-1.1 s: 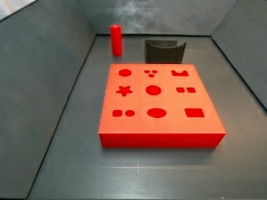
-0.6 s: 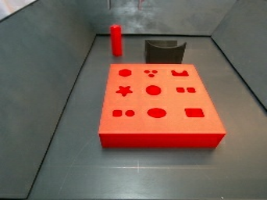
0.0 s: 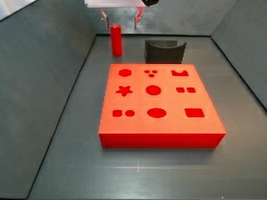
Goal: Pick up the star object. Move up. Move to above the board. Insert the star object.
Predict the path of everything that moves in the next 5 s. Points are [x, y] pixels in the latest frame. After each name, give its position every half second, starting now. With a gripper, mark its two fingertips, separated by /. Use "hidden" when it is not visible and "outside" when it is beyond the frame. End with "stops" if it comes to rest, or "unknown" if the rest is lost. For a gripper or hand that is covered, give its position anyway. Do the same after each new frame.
red star peg: [116, 40] [121, 40] [121, 40] [121, 40] [121, 27] [126, 10] [127, 6] [128, 2] [129, 0] [131, 0] [131, 7]
gripper: [135, 28]/[110, 29] [130, 34]/[115, 34] [127, 35]/[116, 35] [128, 34]/[117, 35] [128, 21]/[117, 21] outside outside outside outside outside outside

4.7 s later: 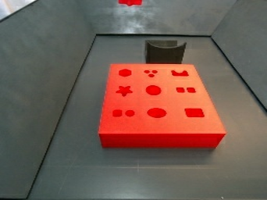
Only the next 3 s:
red star peg: [131, 0] [130, 12] [129, 24] [128, 36] [127, 47] [126, 68] [126, 80]
gripper: outside outside outside [142, 24]/[121, 23] [140, 36]/[120, 35] [138, 58]/[119, 56] [137, 73]/[119, 71]

